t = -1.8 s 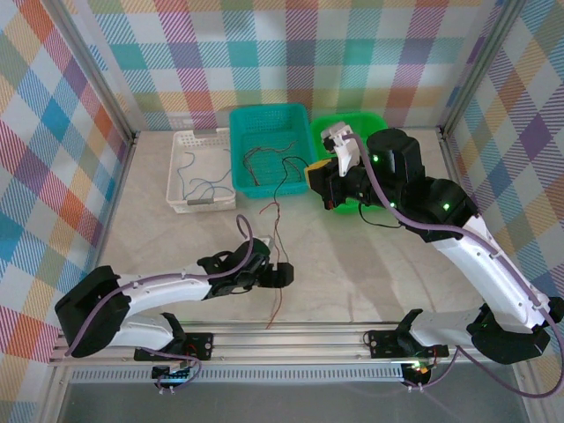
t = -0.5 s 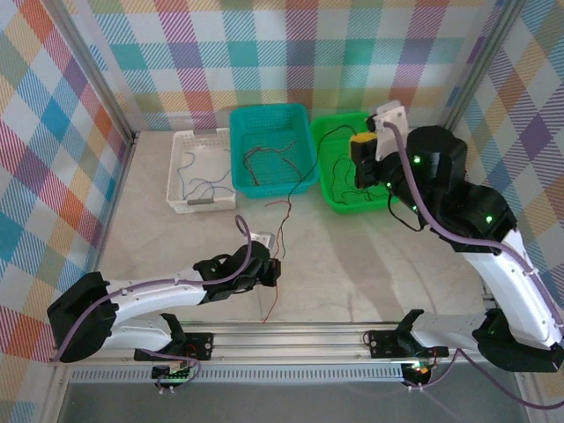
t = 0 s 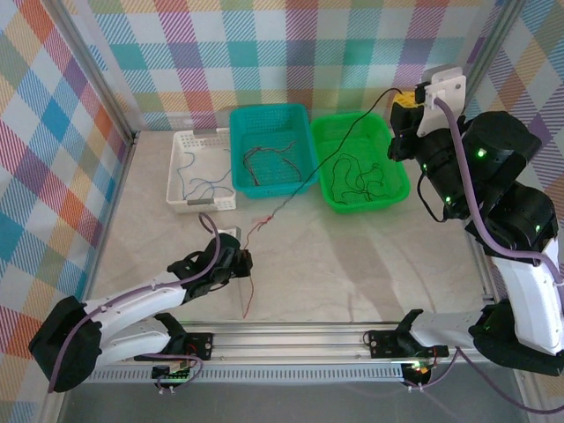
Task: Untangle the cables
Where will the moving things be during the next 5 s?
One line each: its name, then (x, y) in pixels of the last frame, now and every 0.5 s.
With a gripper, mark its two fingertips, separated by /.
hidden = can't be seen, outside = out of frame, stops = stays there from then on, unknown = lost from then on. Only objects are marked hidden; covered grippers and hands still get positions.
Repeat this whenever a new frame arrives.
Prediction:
black cable: (330, 156) (317, 88) (325, 101) (345, 117) (359, 137) (342, 163) (338, 175) (333, 173) (331, 170) stops
red cable: (249, 263) (239, 252) (239, 251) (238, 248) (235, 244) (235, 244) (235, 244) (235, 245) (234, 246) (234, 246) (236, 232)
robot's left gripper: (248, 258)/(248, 258) (238, 263)/(238, 263) (240, 262)/(240, 262) (238, 254)/(239, 254) (238, 254)/(238, 254) (238, 254)/(238, 254) (238, 255)/(238, 255) (238, 255)/(238, 255) (237, 256)/(238, 256) (237, 256)/(237, 256) (238, 249)/(239, 249)
robot's right gripper: (400, 95)/(401, 95) (411, 65)/(412, 65) (391, 57)/(393, 57) (385, 53)/(386, 53) (388, 71)/(389, 71) (380, 127)/(381, 126) (360, 163)/(361, 163) (353, 185)/(354, 185) (350, 174)/(351, 174) (347, 175)/(349, 175) (346, 154)/(362, 155)

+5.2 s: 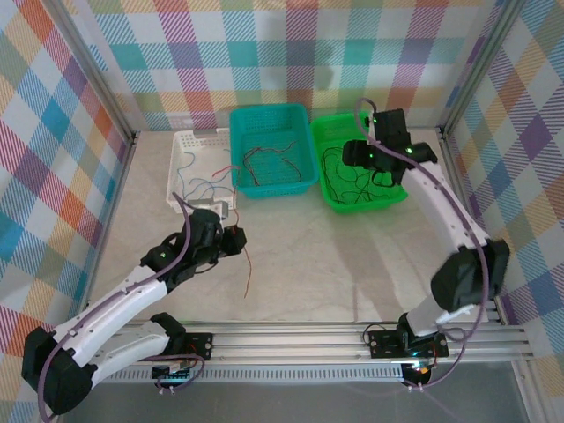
red cable: (237, 223) (275, 148) (289, 123) (283, 134) (279, 141) (276, 145) (273, 148) stops
robot's left gripper: (243, 234)/(243, 234) (277, 147)/(277, 147) (286, 124)/(286, 124) (275, 145)/(275, 145) (273, 159)/(273, 159) (265, 166)/(275, 164) (263, 137)/(289, 131) (233, 128)/(264, 122) (181, 184)/(217, 180) (167, 224)/(202, 218) (154, 223)/(186, 213)
robot's right gripper: (348, 153)/(370, 155) (355, 180)/(382, 179) (361, 203)/(388, 199) (356, 217)/(382, 212) (353, 218)/(379, 213) (351, 219)/(377, 214) (348, 221)/(377, 216) (358, 214)/(392, 212) (384, 209)/(417, 214) (380, 204)/(410, 207) (379, 203)/(409, 205)

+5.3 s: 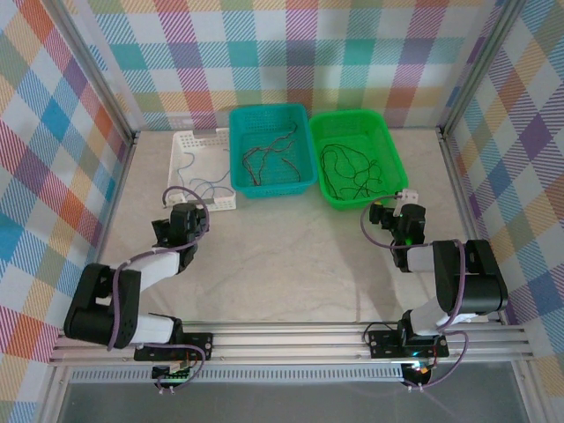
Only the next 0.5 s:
robot's left gripper: (163, 221)/(194, 213) (174, 213)/(204, 208)

